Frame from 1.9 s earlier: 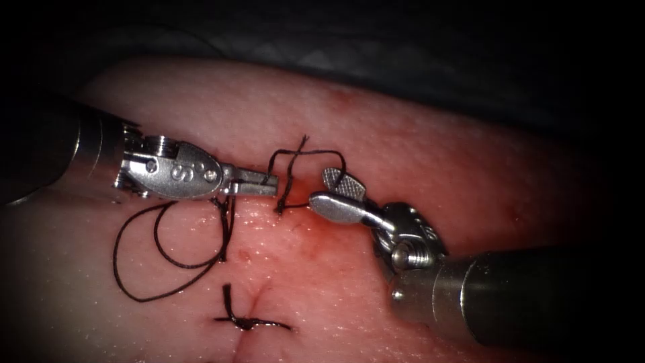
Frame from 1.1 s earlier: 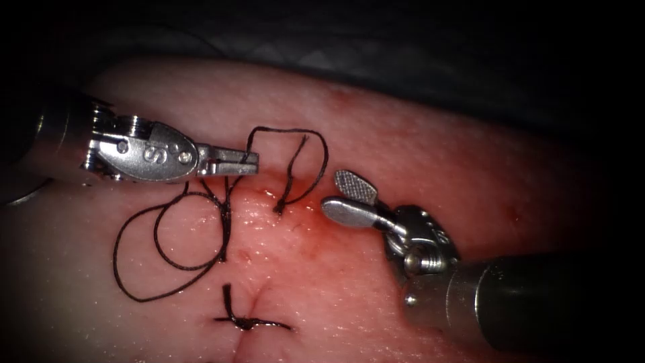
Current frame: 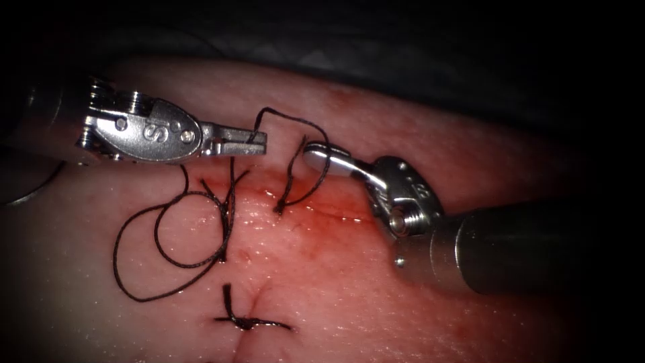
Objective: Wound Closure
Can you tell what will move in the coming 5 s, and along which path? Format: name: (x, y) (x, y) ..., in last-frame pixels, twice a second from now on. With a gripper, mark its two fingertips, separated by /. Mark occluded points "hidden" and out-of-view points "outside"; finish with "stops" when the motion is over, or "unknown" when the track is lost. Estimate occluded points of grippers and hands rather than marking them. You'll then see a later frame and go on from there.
left gripper: (266, 138)/(265, 149) (272, 144)/(271, 155) (288, 173)/(286, 184) (288, 193)/(286, 203) (288, 212)/(286, 223) (287, 231)/(285, 242) (293, 222)/(291, 233) (299, 213)/(297, 225) stops
right gripper: (303, 152)/(306, 144) (286, 159)/(289, 150) (280, 158)/(283, 149) (275, 168)/(285, 151) (270, 178)/(287, 153) (265, 188)/(289, 155) (279, 170)/(300, 149) (293, 152)/(310, 142) (289, 150)/(308, 141) (285, 147)/(306, 140) (298, 140)/(301, 136)

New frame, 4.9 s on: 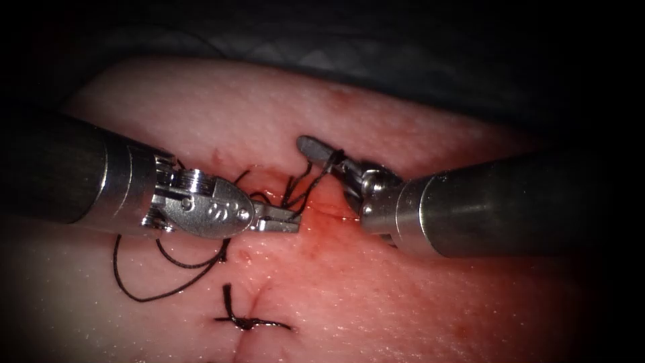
black suture thread: (197, 209) (195, 206) (190, 194) (190, 176) (192, 160) (193, 153) (195, 150) (197, 147) (196, 146) (193, 146) (190, 146)
left gripper: (300, 217)/(298, 228) (289, 196)/(287, 207) (268, 119)/(266, 128) (268, 39)/(266, 48) outside outside outside outside outside outside outside
right gripper: (298, 141)/(301, 137) (297, 136)/(300, 132) (287, 154)/(290, 149) (279, 177)/(283, 171) (277, 201)/(281, 195) (271, 225)/(274, 219) (260, 248)/(263, 242) (251, 265)/(254, 260) (254, 260)/(257, 255) (263, 259)/(266, 253) (271, 260)/(298, 230)

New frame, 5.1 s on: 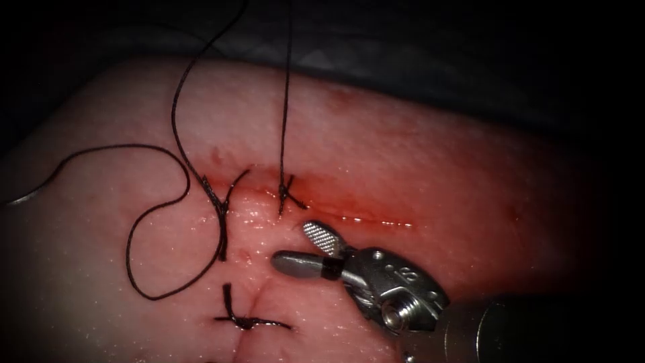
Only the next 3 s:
right gripper: (272, 259)/(305, 224) (276, 239)/(311, 198) (265, 191)/(301, 155) (252, 171)/(289, 138) (239, 162)/(276, 131) (229, 156)/(267, 125) (217, 151)/(255, 120)

